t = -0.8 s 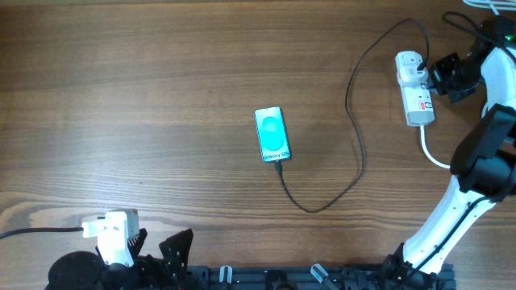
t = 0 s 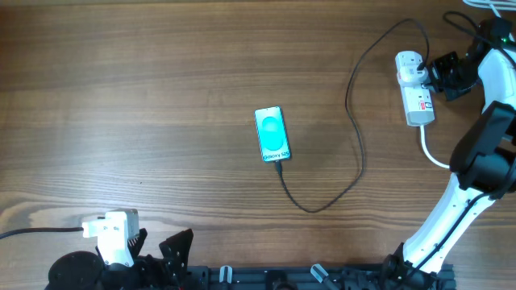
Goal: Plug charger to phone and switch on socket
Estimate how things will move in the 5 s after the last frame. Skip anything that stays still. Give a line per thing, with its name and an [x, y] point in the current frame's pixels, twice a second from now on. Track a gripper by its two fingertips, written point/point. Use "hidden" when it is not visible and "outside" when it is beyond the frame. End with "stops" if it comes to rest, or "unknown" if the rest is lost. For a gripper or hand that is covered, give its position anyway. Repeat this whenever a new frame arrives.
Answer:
robot's left gripper: [148, 230]/[190, 232] [148, 230]/[190, 232] [148, 230]/[190, 232] [148, 230]/[190, 232] [148, 230]/[190, 232] [148, 230]/[190, 232] [148, 230]/[190, 232] [147, 230]/[190, 231] [164, 149]/[204, 160] [148, 154]/[187, 154] [146, 154]/[186, 154]
robot's right gripper: [427, 82]/[427, 83] [421, 91]/[421, 91] [434, 84]/[434, 84] [471, 238]/outside [444, 191]/[495, 201] [393, 141]/[422, 138] [378, 146]/[416, 148] stops

